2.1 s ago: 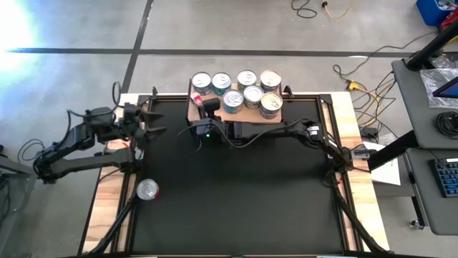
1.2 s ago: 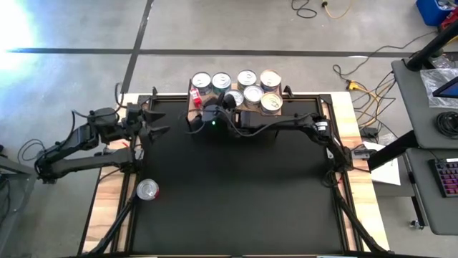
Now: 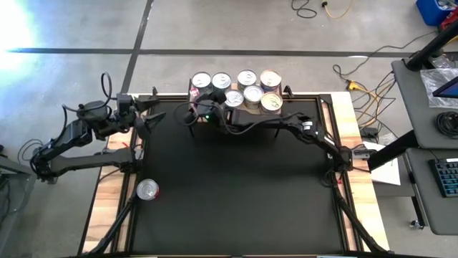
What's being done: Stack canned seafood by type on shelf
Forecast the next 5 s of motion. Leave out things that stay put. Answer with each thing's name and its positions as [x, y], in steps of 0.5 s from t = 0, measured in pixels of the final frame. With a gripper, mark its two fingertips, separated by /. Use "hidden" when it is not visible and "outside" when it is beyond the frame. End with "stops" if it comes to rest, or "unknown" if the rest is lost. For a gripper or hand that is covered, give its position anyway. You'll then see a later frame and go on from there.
red-labelled seafood can: [196, 97] [197, 97] [193, 99] [198, 118] [198, 116] [199, 113] [201, 110] stops
left gripper: [160, 100]/[165, 113] [159, 102]/[165, 115] [149, 105]/[156, 117] [145, 112]/[152, 125] [144, 121]/[148, 135] [144, 128]/[145, 143] [151, 135]/[150, 149] [157, 142]/[155, 156] [160, 156]/[154, 168] [158, 184]/[141, 193] [158, 187]/[140, 196]
right gripper: [192, 105]/[203, 95] [192, 104]/[204, 95] [190, 106]/[201, 97] [190, 125]/[207, 116] [190, 122]/[207, 115] [190, 119]/[208, 112] [192, 120]/[210, 112] [197, 125]/[215, 117] [212, 148]/[230, 139] [223, 167]/[241, 155] [235, 185]/[252, 173]

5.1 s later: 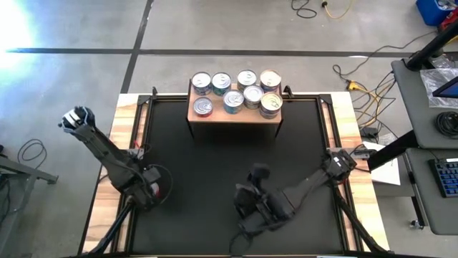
red-labelled seafood can: [148, 190] [178, 198] [195, 203] [194, 202] [193, 203] [193, 204] [196, 205] [200, 209] hidden hidden [192, 143]
left gripper: [158, 186]/[140, 196] [185, 191]/[172, 207] [198, 193]/[189, 214] [194, 192]/[188, 214] [192, 193]/[189, 215] [189, 193]/[190, 216] [191, 195]/[193, 217] [195, 199]/[195, 220] [195, 197]/[196, 219] [191, 175]/[194, 196] [188, 133]/[192, 153]
right gripper: [237, 188]/[255, 177] [245, 211]/[261, 198] [239, 225]/[254, 210] [220, 221]/[230, 203] [209, 212]/[213, 191] [198, 202]/[197, 179] [198, 203]/[194, 180] [197, 208]/[196, 184] [192, 207]/[196, 185] [202, 187]/[207, 164] [213, 146]/[221, 121]

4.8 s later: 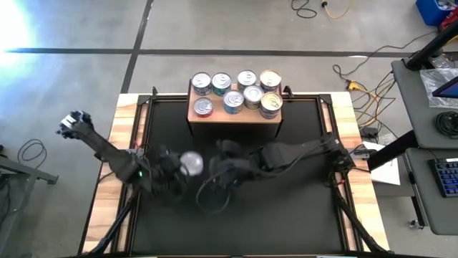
red-labelled seafood can: [191, 164] [194, 124] [198, 105] stops
left gripper: [187, 154]/[192, 175] [191, 114]/[194, 135] [198, 95]/[198, 116] [200, 96]/[199, 116] [201, 96]/[199, 117] [200, 96]/[199, 117] [191, 99]/[193, 119] [182, 101]/[188, 120] [176, 105]/[183, 123] [178, 115]/[182, 134] [181, 135]/[180, 156]
right gripper: [214, 169]/[218, 144] [210, 128]/[217, 104] [201, 113]/[203, 93] [201, 113]/[203, 93] [200, 113]/[203, 93] [200, 112]/[203, 93] [199, 110]/[203, 91] [199, 108]/[203, 88] [200, 112]/[205, 91] [210, 139]/[216, 115] [220, 155]/[227, 129]

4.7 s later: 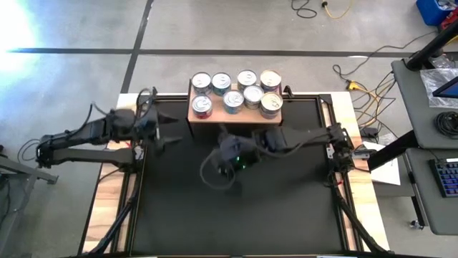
left gripper: [179, 120]/[182, 139] [183, 149]/[179, 170] [182, 159]/[175, 181] [181, 158]/[174, 180] [180, 158]/[173, 180] [182, 159]/[175, 180] stops
right gripper: [215, 152]/[221, 126] [225, 158]/[233, 132] [250, 176]/[257, 148] [273, 173]/[280, 147] [297, 170]/[303, 146] stops

